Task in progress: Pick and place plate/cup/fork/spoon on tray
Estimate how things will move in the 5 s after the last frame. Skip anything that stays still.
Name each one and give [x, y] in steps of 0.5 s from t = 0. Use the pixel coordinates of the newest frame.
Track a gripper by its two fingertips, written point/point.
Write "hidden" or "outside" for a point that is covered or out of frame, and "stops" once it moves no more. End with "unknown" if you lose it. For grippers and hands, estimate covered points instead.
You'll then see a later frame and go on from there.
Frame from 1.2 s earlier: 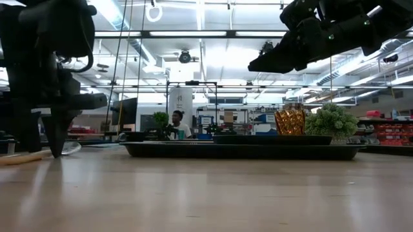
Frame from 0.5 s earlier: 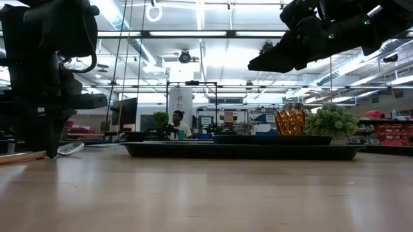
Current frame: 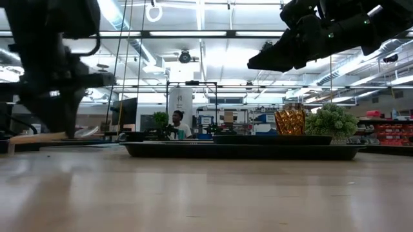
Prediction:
metal spoon with wooden handle: [56, 136] [127, 113] [150, 130] [161, 139] [163, 143] stops
robot's left gripper: [65, 137]/[71, 136] [130, 114]/[134, 113] [161, 130]/[165, 129] [165, 144]/[169, 143] [163, 142]/[173, 140] [163, 141]/[170, 142] [172, 106]/[176, 107] [156, 82]/[158, 81] [132, 61]/[130, 55] [113, 51]/[109, 43] [103, 51]/[98, 43]
robot's right gripper: [249, 63]/[248, 66] [249, 59]/[247, 63] [249, 57]/[247, 61] [249, 57]/[247, 61] [249, 54]/[246, 59] [251, 60]/[250, 66] [279, 64]/[279, 71] [282, 57]/[280, 63] [284, 54]/[283, 57] stops

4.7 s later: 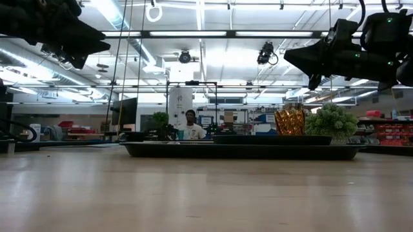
robot's left gripper: [109, 47]/[105, 39] [102, 53]/[97, 45] [104, 55]/[98, 46] [102, 52]/[93, 44] [96, 52]/[85, 44] [96, 56]/[85, 45] [96, 56]/[86, 45] [99, 53]/[90, 43] [97, 39]/[87, 29] stops

